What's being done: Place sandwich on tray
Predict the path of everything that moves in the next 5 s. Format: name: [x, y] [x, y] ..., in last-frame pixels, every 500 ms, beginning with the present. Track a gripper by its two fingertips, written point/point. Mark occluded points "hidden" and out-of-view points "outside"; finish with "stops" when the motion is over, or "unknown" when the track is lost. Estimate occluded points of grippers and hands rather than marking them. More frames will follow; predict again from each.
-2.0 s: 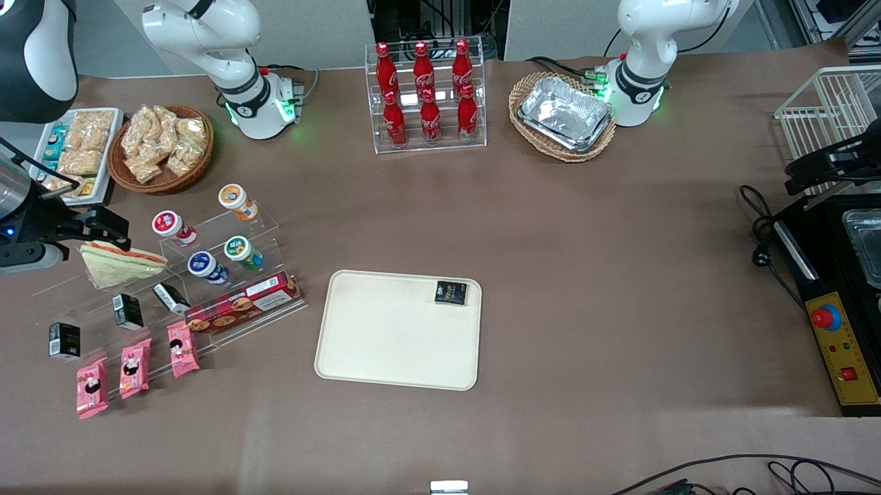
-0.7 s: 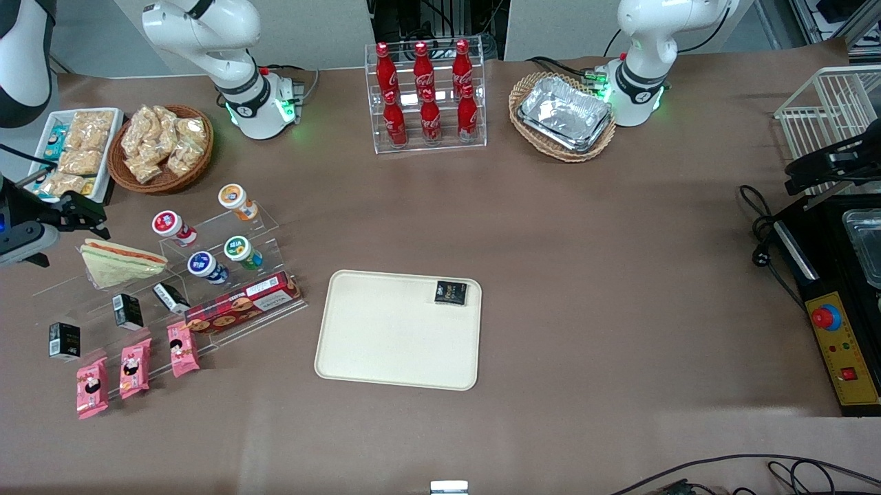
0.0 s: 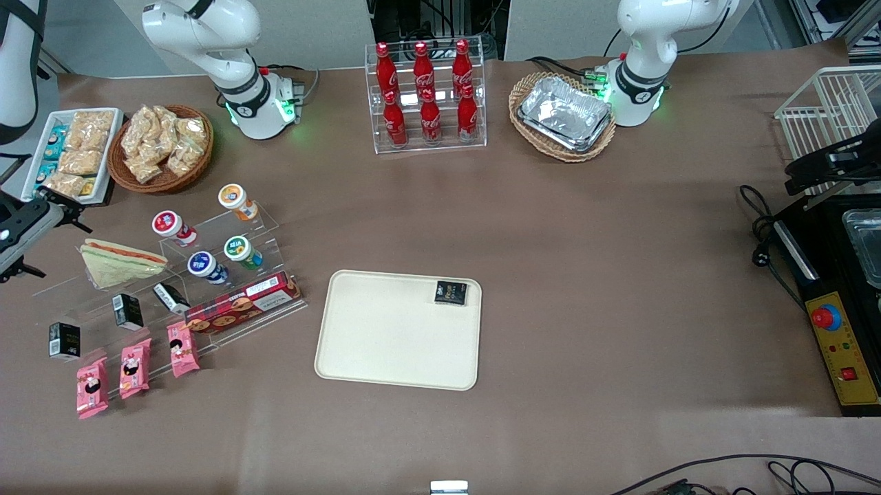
wrapped triangular sandwich: [121, 263] [121, 263] [121, 263] [121, 263] [121, 263] [121, 263] [121, 263] [123, 265] [124, 271] [97, 276] [143, 293]
black robot gripper: [90, 230]/[43, 275] [83, 240]/[56, 290] [86, 235]/[64, 283] [88, 230]/[71, 275] [91, 227]/[77, 270] [92, 232]/[79, 274] [94, 238]/[81, 279] [99, 246]/[90, 286] [100, 257]/[95, 282] [71, 259]/[62, 283] [113, 271]/[98, 301]

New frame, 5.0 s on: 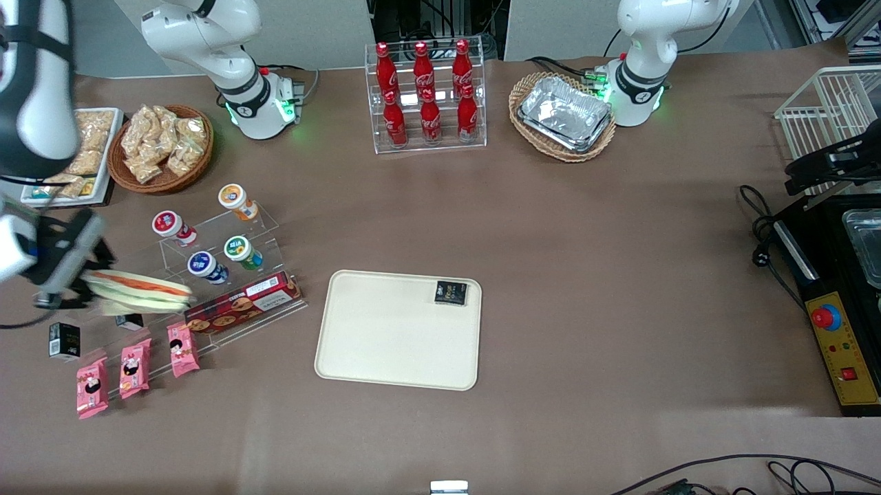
wrapped triangular sandwich: [135, 292] [248, 312] [328, 325] [383, 334] [401, 344] [391, 352] stops
black robot gripper: [105, 269]/[90, 300] [227, 294]/[215, 321] [317, 311]/[308, 332] [375, 323]/[366, 340] [393, 335]/[385, 351] [384, 342]/[375, 359] [391, 340]/[382, 358] [396, 335]/[376, 364] [396, 331]/[368, 368] [361, 315]/[331, 361] [305, 287]/[275, 336]

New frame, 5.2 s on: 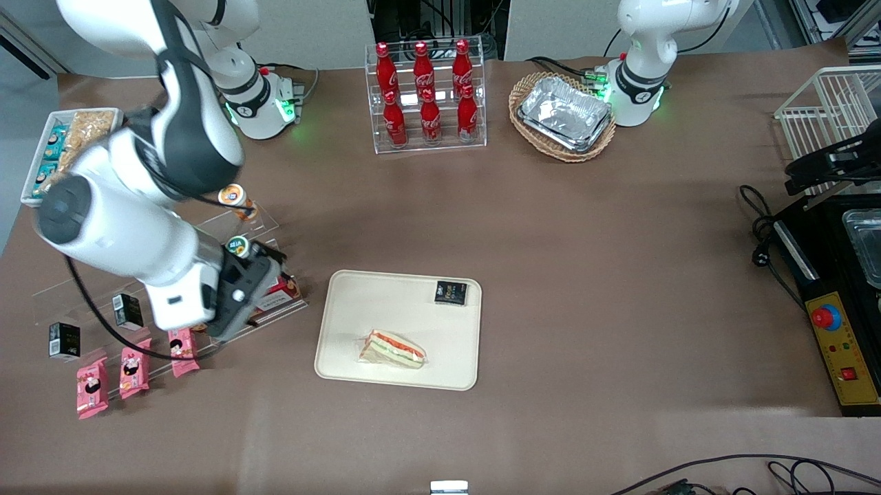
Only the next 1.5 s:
black robot gripper: [282, 275]/[253, 323] [224, 251]/[183, 285] [166, 228]/[113, 247] [129, 213]/[69, 223]

